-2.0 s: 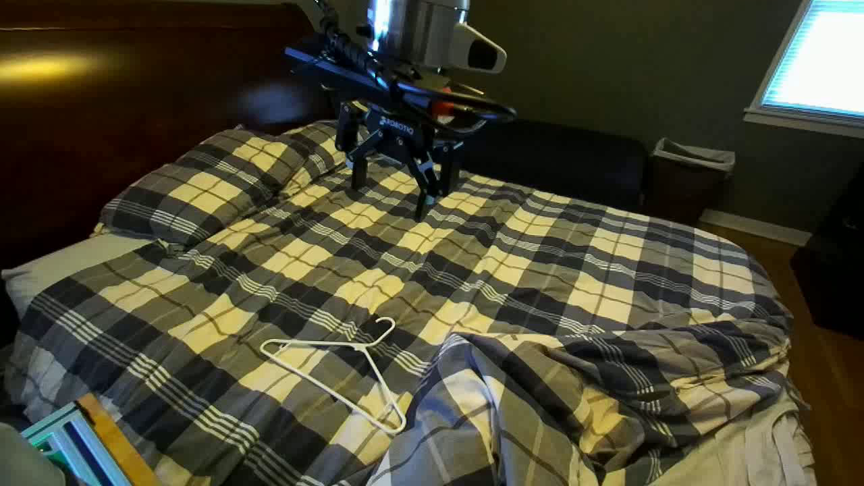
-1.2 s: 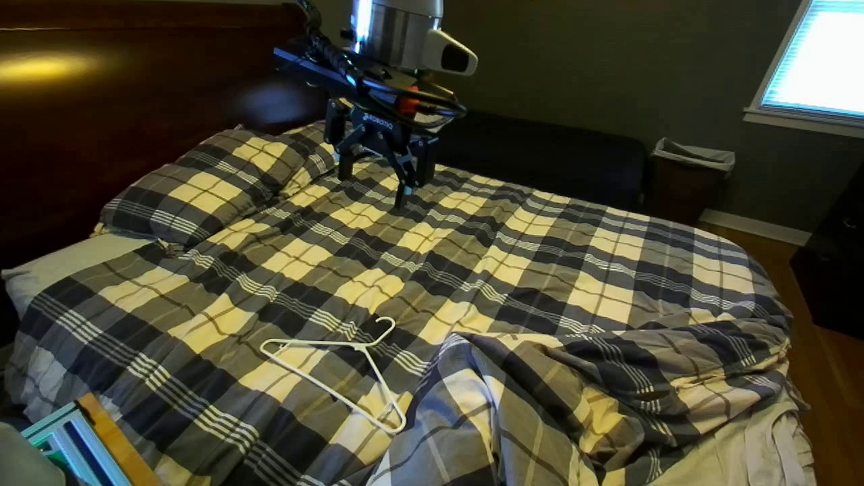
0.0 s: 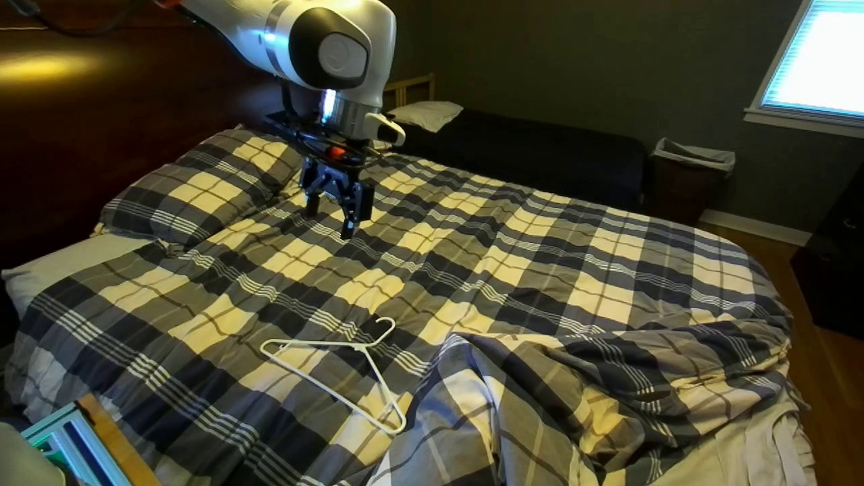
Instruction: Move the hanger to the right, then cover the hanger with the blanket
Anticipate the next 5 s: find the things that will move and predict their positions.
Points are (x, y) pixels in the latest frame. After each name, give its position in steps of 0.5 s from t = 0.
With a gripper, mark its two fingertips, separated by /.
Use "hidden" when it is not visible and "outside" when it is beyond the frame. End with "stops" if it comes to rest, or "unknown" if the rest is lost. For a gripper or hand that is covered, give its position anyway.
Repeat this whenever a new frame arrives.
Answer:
gripper: (347, 239)/(314, 218) (335, 246)/(307, 227) (314, 276)/(299, 264) (347, 289)/(329, 277) (360, 302)/(340, 287) (353, 327)/(335, 306) (348, 341)/(335, 318) (346, 349)/(336, 327) (346, 355)/(337, 330) (346, 354)/(341, 339) (345, 349)/(344, 346)

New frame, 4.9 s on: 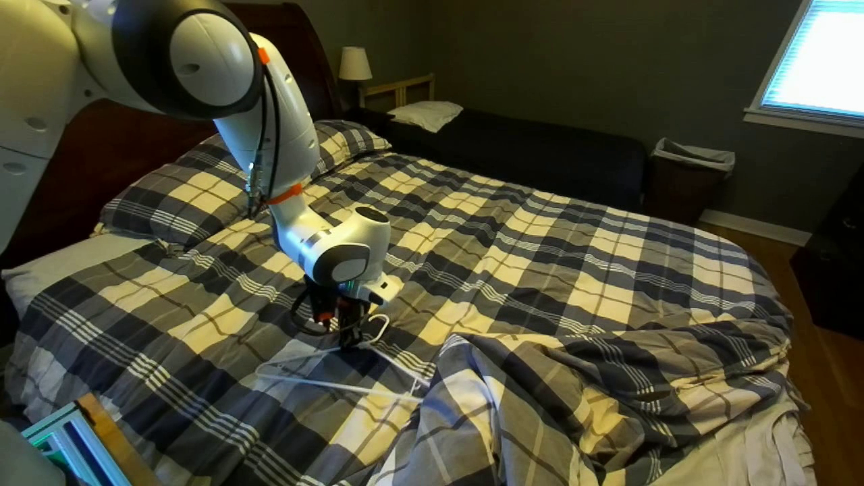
white plastic hanger: (351, 363) (355, 356) (364, 331) (375, 305) (381, 316) (387, 318) (426, 349) (468, 381) (509, 416) (520, 420) (548, 435)
gripper: (345, 350)/(344, 346) (348, 343)/(347, 340) (351, 318)/(350, 316) (359, 296)/(358, 294) (367, 308)/(366, 306) (372, 308)/(371, 306) (403, 330)/(402, 327) (435, 363)/(433, 360) (465, 395)/(463, 391) (467, 393)/(464, 390) (492, 417)/(487, 414)

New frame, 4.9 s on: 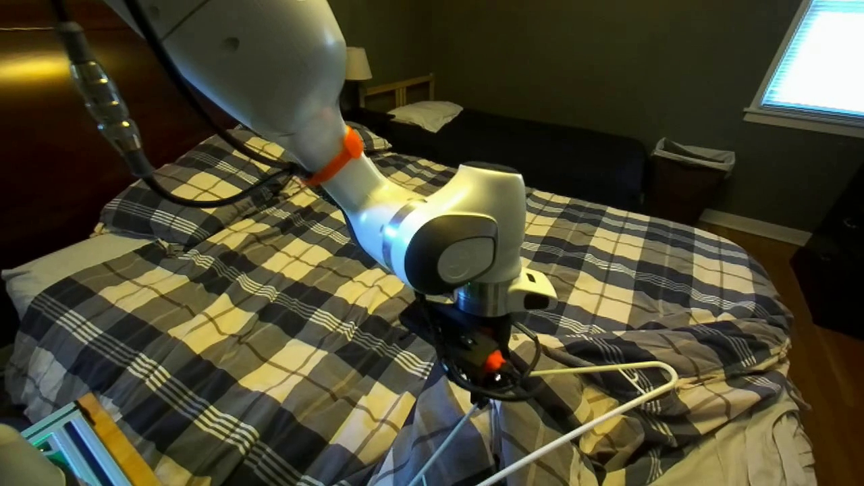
white plastic hanger: (533, 427) (588, 459) (628, 469) (668, 477) (702, 483) hidden (635, 483) hidden hidden hidden hidden
gripper: (483, 405)/(479, 402) (517, 452)/(511, 449) outside outside outside outside outside outside outside outside/(537, 484) outside

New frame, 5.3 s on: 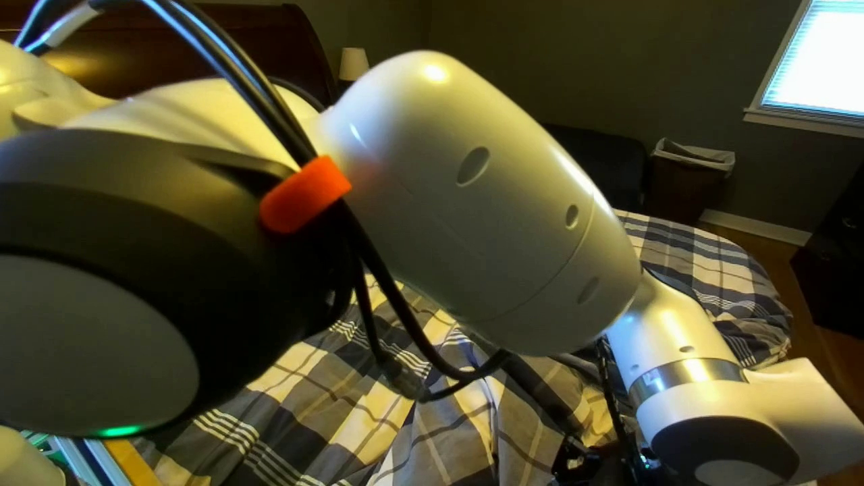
gripper: outside outside outside/(525, 462) outside/(525, 473) outside/(508, 485) outside outside outside outside outside outside

